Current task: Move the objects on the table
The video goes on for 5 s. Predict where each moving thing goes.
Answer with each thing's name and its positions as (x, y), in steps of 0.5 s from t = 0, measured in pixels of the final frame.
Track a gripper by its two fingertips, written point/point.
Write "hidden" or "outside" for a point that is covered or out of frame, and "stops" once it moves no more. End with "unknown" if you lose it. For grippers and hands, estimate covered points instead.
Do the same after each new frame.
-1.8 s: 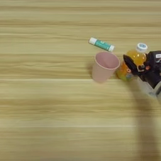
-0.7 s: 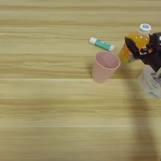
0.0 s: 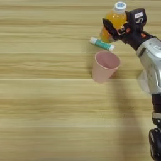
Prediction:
orange juice bottle: (114, 23) (87, 24) (71, 40) (62, 52) (63, 58) (62, 62) stops
black robot gripper: (103, 18)/(123, 12) (76, 20)/(95, 12) (61, 36)/(79, 28) (52, 48)/(69, 40) (53, 54)/(70, 46) (52, 57)/(69, 50) (50, 58)/(70, 49) (50, 59)/(71, 49) (54, 61)/(74, 51) (60, 69)/(81, 59) (66, 77)/(86, 68)

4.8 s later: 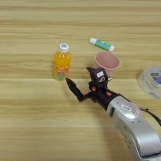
pink plastic cup: (105, 67) (105, 67) (106, 66) (109, 65) (114, 63) (119, 61) (125, 59) (127, 58) (128, 57) stops
black robot gripper: (66, 77)/(87, 68) (66, 77)/(86, 69) (68, 76)/(88, 69) (72, 75)/(93, 68) (78, 73)/(100, 69) (85, 71)/(106, 67) (92, 69)/(114, 67) (97, 69)/(118, 67) (100, 68)/(121, 66) (104, 68)/(127, 67) (118, 73)/(142, 71)

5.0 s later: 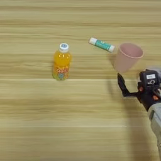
clear tape roll: (155, 82) (155, 82) (155, 82) (155, 82) (155, 82) (156, 82) (156, 83) (155, 85) (148, 87) (135, 88) (122, 86)
black robot gripper: (118, 73)/(142, 71) (129, 77)/(151, 74) (140, 81)/(159, 76) (139, 84)/(159, 77) (135, 86)/(155, 76) (134, 87)/(152, 75) (136, 87)/(151, 76) (137, 86)/(150, 79) (131, 87)/(143, 82) (118, 90)/(130, 85) (105, 90)/(116, 84)

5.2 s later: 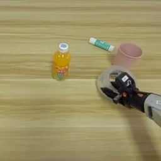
clear tape roll: (117, 84) (109, 78) (102, 73) (98, 70) (94, 67) (94, 69) stops
black robot gripper: (101, 88)/(111, 82) (93, 83)/(103, 76) (86, 78)/(96, 71) (81, 78)/(92, 69) (76, 78)/(88, 66) (73, 82)/(87, 66) (75, 79)/(89, 63) (74, 79)/(87, 63) (67, 76)/(83, 61) (62, 73)/(79, 60) (59, 71)/(77, 59)

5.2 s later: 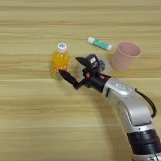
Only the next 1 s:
black robot gripper: (58, 70)/(75, 58) (54, 68)/(71, 56) (52, 67)/(69, 56)

